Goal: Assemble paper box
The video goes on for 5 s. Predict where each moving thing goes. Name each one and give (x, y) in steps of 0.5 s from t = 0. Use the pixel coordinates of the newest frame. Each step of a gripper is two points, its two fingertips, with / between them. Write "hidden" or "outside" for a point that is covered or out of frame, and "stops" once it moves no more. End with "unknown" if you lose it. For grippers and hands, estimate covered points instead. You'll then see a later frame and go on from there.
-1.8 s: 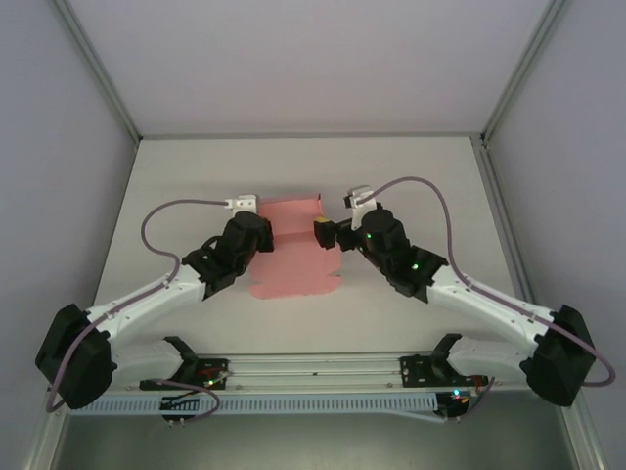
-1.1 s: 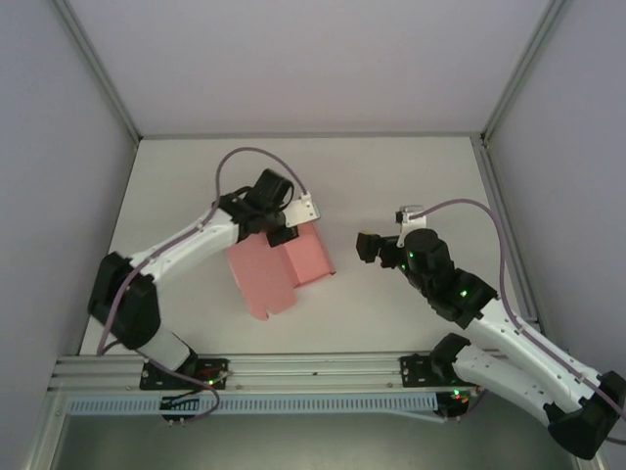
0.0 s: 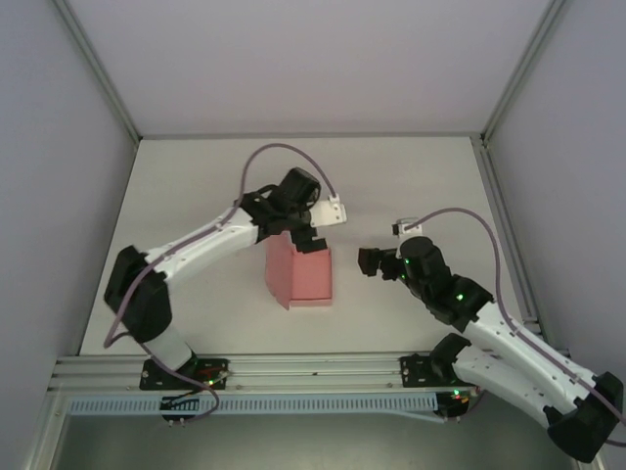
pink paper box: (297, 270) (296, 269) (296, 269) (299, 236) (313, 235) (317, 236) (317, 236) (316, 239) (316, 234) (315, 215) (313, 205)
robot's left gripper: (315, 200)/(324, 236) (224, 192)/(262, 198) (202, 213)/(240, 210) (197, 215)/(235, 212) (207, 212)/(244, 210) (239, 210)/(272, 218) (267, 200)/(289, 218) (286, 208)/(292, 217) (288, 214)/(288, 214) (285, 190)/(285, 190) (287, 184)/(287, 184)
robot's right gripper: (364, 247)/(399, 242) (318, 248)/(341, 227) (298, 252)/(309, 237) (318, 240)/(319, 239) (338, 252)/(344, 252) (325, 221)/(361, 219) (334, 215)/(364, 202) (337, 225)/(358, 213) (347, 220)/(350, 219) (343, 197)/(344, 197) (341, 191)/(341, 191)

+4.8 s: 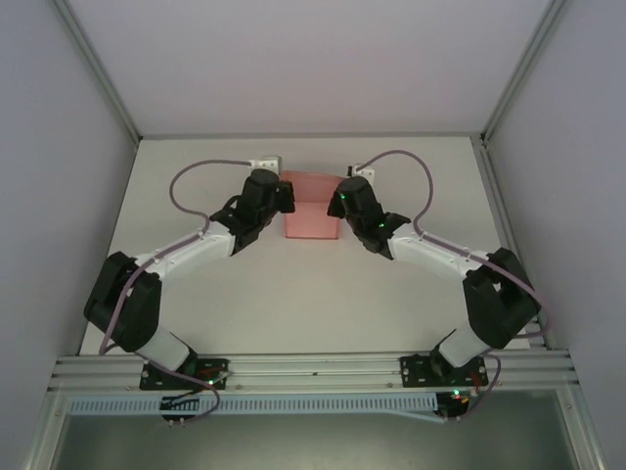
pink paper box: (313, 203) (314, 208) (311, 224) (307, 239) (310, 245) (313, 249) (313, 249) (313, 249) (313, 252) (313, 256) (310, 258)
robot's left gripper: (286, 182)/(286, 182) (289, 186)/(289, 186) (287, 202)/(287, 202) (283, 223)/(283, 223) (281, 242)/(284, 242) (255, 243)/(287, 242) (239, 203)/(275, 199) (251, 208)/(283, 203) (270, 242)/(294, 240) (286, 246)/(294, 246) (284, 247)/(286, 247)
robot's right gripper: (341, 189)/(341, 189) (340, 195)/(340, 195) (336, 212)/(336, 212) (337, 226)/(337, 226) (336, 248)/(339, 248) (335, 251)/(360, 248) (336, 224)/(374, 217) (336, 207)/(371, 204) (338, 240)/(371, 238) (338, 242)/(370, 243) (332, 231)/(362, 237)

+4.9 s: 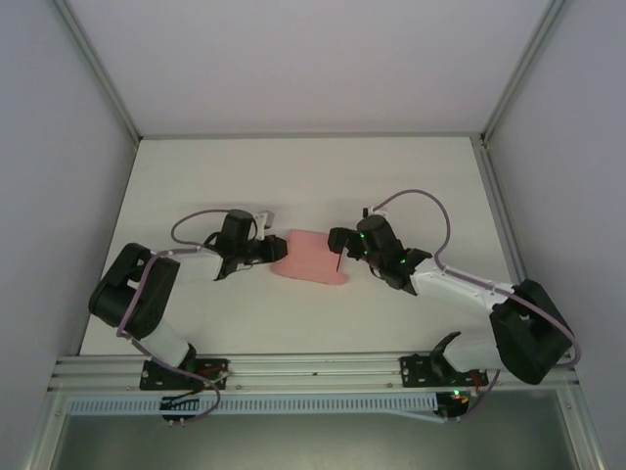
pink paper box: (311, 258) (305, 260) (309, 255) (318, 247) (332, 238) (333, 249) (332, 254) (334, 255) (324, 259) (314, 264) (304, 268)
robot's left gripper: (286, 246)/(288, 246) (279, 250)/(280, 249) (279, 249)/(279, 249) (272, 225)/(288, 221) (302, 219)/(327, 247) (313, 236)/(330, 270) (311, 242)/(321, 263) (314, 252)/(319, 266) (295, 256)/(298, 270) (287, 266)/(290, 279) (288, 266)/(291, 278)
robot's right gripper: (334, 233)/(365, 237) (325, 243)/(351, 253) (312, 252)/(329, 259) (321, 240)/(329, 243) (348, 230)/(357, 238) (347, 240)/(354, 251) (347, 238)/(353, 250) (354, 221)/(369, 248) (384, 178)/(403, 190) (332, 248)/(348, 228) (333, 257)/(341, 238)

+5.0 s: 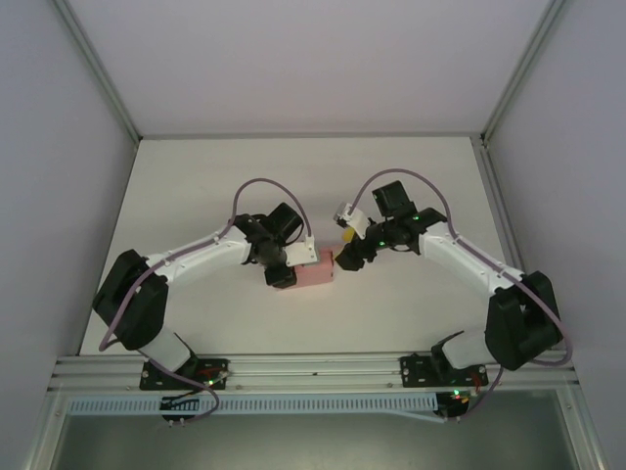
robot's left gripper: (288, 266)/(291, 278) (288, 265)/(291, 278) (286, 261)/(290, 275) (284, 260)/(289, 274) (283, 262)/(288, 276) (282, 261)/(288, 276) (294, 236)/(309, 268) (251, 246)/(277, 259) (263, 261)/(271, 265) stops
robot's right gripper: (333, 257)/(341, 238) (331, 247)/(331, 247) (328, 243)/(328, 243) (324, 241)/(324, 241) (322, 244)/(323, 244) (324, 249)/(324, 249) (323, 257)/(323, 257) (327, 255)/(327, 255) (327, 254)/(328, 254) (328, 254)/(328, 254) (327, 261)/(327, 261)

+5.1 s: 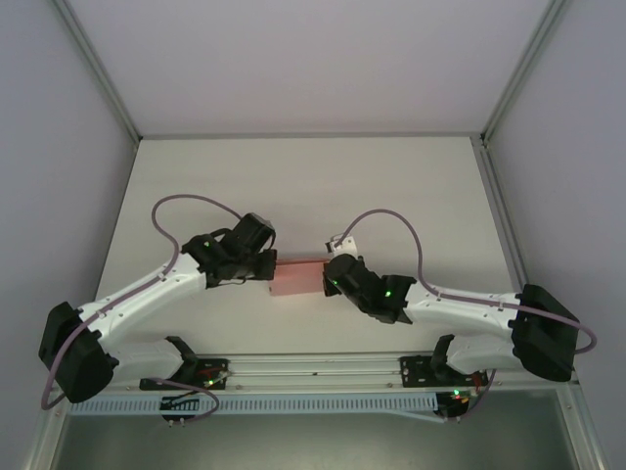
pink paper box: (298, 277) (302, 277) (307, 279) (308, 287) (307, 286) (306, 286) (306, 286) (310, 282) (315, 278) stops
robot's left gripper: (267, 263)/(267, 263) (272, 265)/(272, 265) (277, 271)/(277, 271) (278, 276)/(278, 276) (267, 277)/(285, 282) (247, 264)/(283, 266) (251, 277)/(276, 275) (269, 276)/(278, 277) (288, 266)/(288, 266) (288, 272)/(288, 272) (272, 265)/(295, 269)
robot's right gripper: (328, 261)/(328, 261) (331, 263)/(331, 263) (329, 268)/(335, 265) (329, 266)/(357, 258) (336, 264)/(360, 264) (335, 267)/(357, 270) (335, 268)/(357, 270) (333, 268)/(351, 265) (343, 258)/(356, 256) (343, 259)/(345, 258) (333, 260)/(352, 256)

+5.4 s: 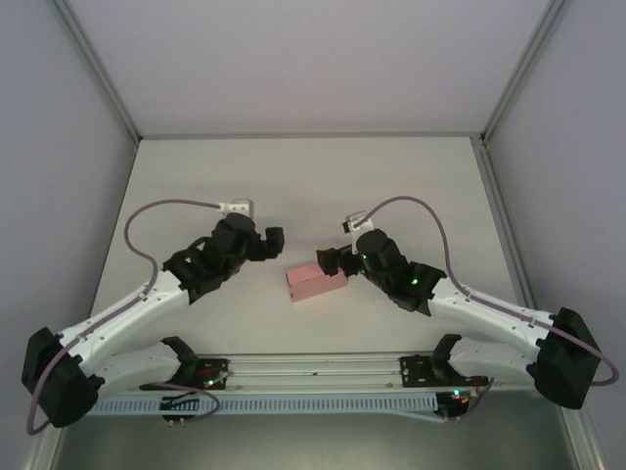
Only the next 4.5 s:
pink paper box: (317, 280) (317, 280) (318, 278) (322, 256) (327, 234) (327, 241) stops
robot's left gripper: (239, 231)/(275, 229) (214, 222)/(247, 214) (213, 221)/(246, 215) (213, 222)/(246, 216) (209, 221)/(243, 215) (209, 222)/(242, 216) (209, 221)/(242, 216) (203, 217)/(237, 211) (167, 234)/(203, 226) (163, 229)/(198, 222)
robot's right gripper: (321, 248)/(354, 234) (311, 291)/(310, 253) (319, 292)/(314, 266) (319, 275)/(317, 262) (329, 232)/(331, 219) (328, 241)/(330, 228) (326, 266)/(329, 234) (327, 247)/(343, 211) (410, 222)/(447, 219) (416, 222)/(451, 224)

